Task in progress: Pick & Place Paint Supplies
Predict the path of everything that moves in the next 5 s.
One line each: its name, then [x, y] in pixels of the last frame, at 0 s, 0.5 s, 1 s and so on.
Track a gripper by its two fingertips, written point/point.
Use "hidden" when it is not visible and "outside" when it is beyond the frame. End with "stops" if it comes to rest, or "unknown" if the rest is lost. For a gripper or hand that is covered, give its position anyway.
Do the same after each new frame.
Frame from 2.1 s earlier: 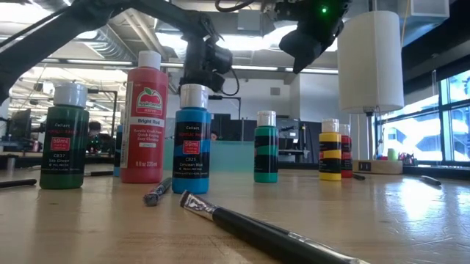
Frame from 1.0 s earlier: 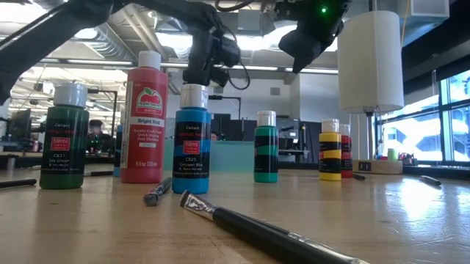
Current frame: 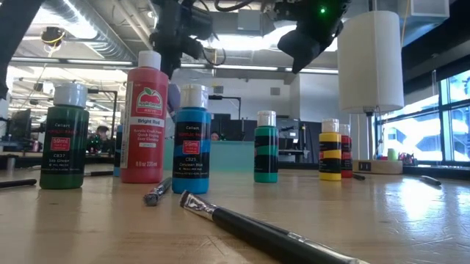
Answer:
purple paint bottle: [181, 107] [180, 98] [186, 51] [186, 17] [184, 25] [179, 33] [177, 35] [176, 36] [177, 52] [179, 70] [181, 99]
robot's left gripper: [163, 88]/[162, 86] [167, 81]/[165, 78] [162, 32]/[157, 28] [163, 5]/outside [163, 9]/[157, 5] [163, 9]/[157, 5] [164, 9]/[158, 5] [164, 9]/[158, 4] [165, 9]/[158, 4] [172, 36]/[167, 34] [182, 83]/[178, 82]
robot's right gripper: [294, 72]/[294, 72] [275, 65]/[275, 65] [218, 20]/[218, 20] [211, 13]/[211, 13] [207, 17]/[207, 17] [198, 33]/[198, 33] [194, 38]/[194, 38] [192, 34]/[192, 35] [192, 36]/[192, 36] [224, 25]/[225, 25] [228, 28]/[228, 28]

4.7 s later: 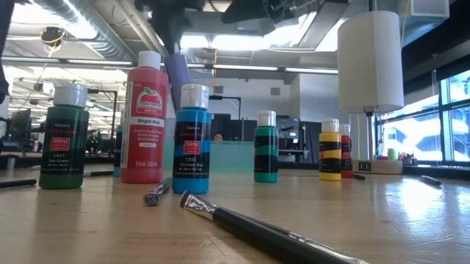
purple paint bottle: [180, 83] [182, 111] [184, 133] hidden hidden hidden hidden hidden hidden hidden hidden
robot's left gripper: [175, 57]/[171, 55] [181, 96]/[177, 95] [182, 107]/[178, 104] [183, 106]/[179, 104] [183, 113]/[180, 111] [184, 117]/[180, 114] [184, 117]/[181, 114] [186, 117]/[182, 113] [185, 117]/[182, 112] [192, 99]/[188, 96] [201, 44]/[203, 40]
robot's right gripper: [224, 21]/[224, 21] [233, 34]/[233, 34] [235, 40]/[235, 40] [235, 41]/[235, 41] [236, 42]/[236, 42] [238, 44]/[238, 44] [239, 45]/[239, 45] [242, 50]/[242, 50] [244, 52]/[244, 52] [248, 57]/[248, 57] [254, 62]/[254, 62]

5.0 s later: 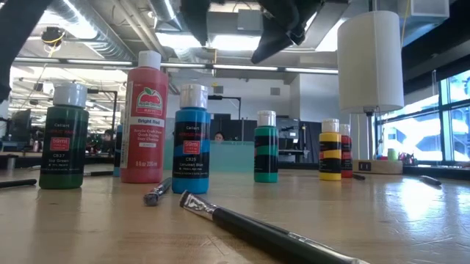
robot's left gripper: [201, 44]/[203, 40] [160, 7]/outside [148, 33]/[143, 20] [149, 24]/[134, 7] [127, 18]/outside [125, 25]/[90, 7] [124, 28]/[89, 11] [123, 40]/[88, 25] [126, 41]/[94, 26] stops
robot's right gripper: [254, 62]/[254, 62] [272, 67]/[272, 67] [327, 81]/[327, 83] [409, 82]/[421, 84] [436, 102]/[448, 98] [465, 152]/outside [448, 161]/[452, 162] outside outside outside [442, 193]/[453, 199]

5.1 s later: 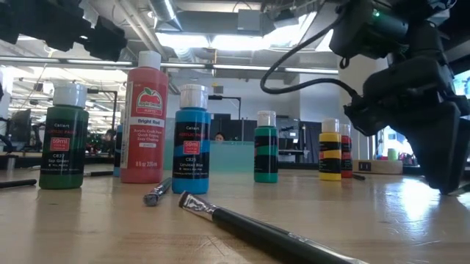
large red paint bottle: [145, 119] [145, 119] [145, 119] [152, 119] [165, 120] stops
thin black paintbrush: [463, 189] [449, 169] [423, 165] [389, 165] [360, 174] [354, 186] [366, 187] [396, 198] [407, 203] stops
robot's left gripper: [126, 41]/[94, 27] [126, 41]/[93, 27] [137, 18]/[108, 0] [179, 16]/[169, 23] [201, 6]/[195, 32] outside/[185, 26] [190, 2]/[185, 30] [190, 10]/[186, 35] [190, 12]/[186, 37] [189, 14]/[186, 37] [189, 17]/[186, 40]
robot's right gripper: [438, 193]/[448, 199] [412, 192]/[421, 197] [396, 188]/[406, 195] [364, 179]/[376, 189] [347, 174]/[362, 185] [343, 174]/[358, 186] [346, 174]/[356, 186] [350, 172]/[352, 184] [349, 165]/[351, 173] [340, 160]/[353, 169] [337, 166]/[353, 174]

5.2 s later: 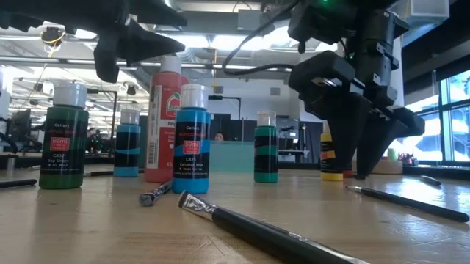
thin black paintbrush: [407, 203] [407, 203] [407, 203] [409, 201] [417, 197] [424, 192] [417, 172] [370, 104] [320, 44] hidden hidden
robot's left gripper: [186, 23]/[185, 45] [183, 31]/[182, 53] [182, 36]/[181, 58] [181, 38]/[180, 59] [180, 38]/[180, 60] [180, 43]/[178, 65] [180, 43]/[178, 64] [178, 31]/[179, 52] outside/[162, 2] outside outside
robot's right gripper: [343, 166]/[362, 174] [344, 182]/[369, 189] [342, 187]/[368, 193] [352, 196]/[380, 199] [365, 198]/[376, 199] [369, 198]/[371, 199] [347, 173]/[347, 173] [327, 108]/[327, 108] [251, 0]/[251, 0] outside outside

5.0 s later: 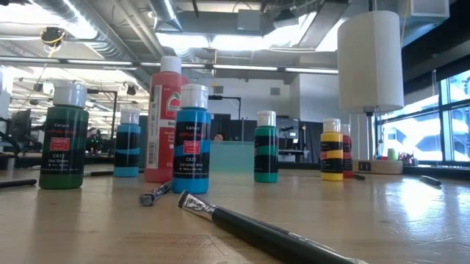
thin black paintbrush: hidden hidden [156, 6] [167, 7] [170, 11] [163, 23] [157, 35] [151, 44] hidden hidden hidden
robot's left gripper: outside outside outside outside outside outside [153, 14]/[153, 14] [153, 52]/[154, 52] [152, 83]/[153, 82] [151, 102]/[151, 102] [150, 109]/[151, 109]
robot's right gripper: outside outside outside outside outside outside [242, 21]/[247, 18] [270, 57]/[276, 51] [272, 69]/[277, 63] [270, 72]/[276, 66] [270, 73]/[276, 67]

